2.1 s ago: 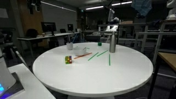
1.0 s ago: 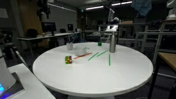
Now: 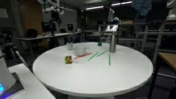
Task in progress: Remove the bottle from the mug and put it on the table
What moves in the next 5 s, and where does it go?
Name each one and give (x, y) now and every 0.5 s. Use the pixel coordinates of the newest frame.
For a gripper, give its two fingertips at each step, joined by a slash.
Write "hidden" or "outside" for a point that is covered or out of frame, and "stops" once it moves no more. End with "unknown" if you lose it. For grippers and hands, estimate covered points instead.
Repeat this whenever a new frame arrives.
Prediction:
gripper: (59, 28)/(52, 28) (65, 32)/(60, 32) (69, 32)/(64, 32) (69, 31)/(64, 31) (69, 31)/(64, 31) (71, 33)/(66, 33) (72, 36)/(68, 36) (72, 38)/(68, 38) (71, 40)/(67, 40) (71, 41)/(66, 40) (71, 42)/(67, 41)

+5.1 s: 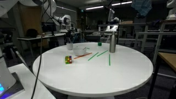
small clear bottle with blue cap: (70, 46) (70, 45) (70, 45) (70, 43) (73, 38) (74, 36) (72, 36) (69, 37) (66, 39) (65, 42) (63, 44)
gripper: (71, 42)/(67, 41) (70, 43)/(68, 42) (69, 43)/(68, 42) (70, 41)/(69, 41) (72, 35)/(71, 36) (74, 33)/(72, 34) (72, 33)/(71, 33) (69, 34)/(68, 34) (66, 36)/(66, 36) (64, 39)/(64, 38) (63, 42)/(62, 41)

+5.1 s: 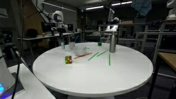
small clear bottle with blue cap: (63, 45) (61, 46) (59, 47) (58, 47) (57, 48) (58, 49) (59, 49) (61, 48) (62, 47) (63, 48) (63, 48)
gripper: (62, 42)/(62, 42) (60, 43)/(60, 43) (58, 44)/(57, 43) (58, 44)/(57, 44) (57, 45)/(56, 45) (58, 46)/(57, 45) (59, 46)/(58, 45) (61, 45)/(60, 44) (62, 44)/(61, 44) (62, 45)/(61, 44) (62, 46)/(61, 45)

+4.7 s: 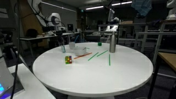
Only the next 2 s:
gripper: (62, 45)/(61, 45) (62, 46)/(61, 46) (62, 46)/(60, 45) (64, 40)/(62, 40) (64, 30)/(62, 30)

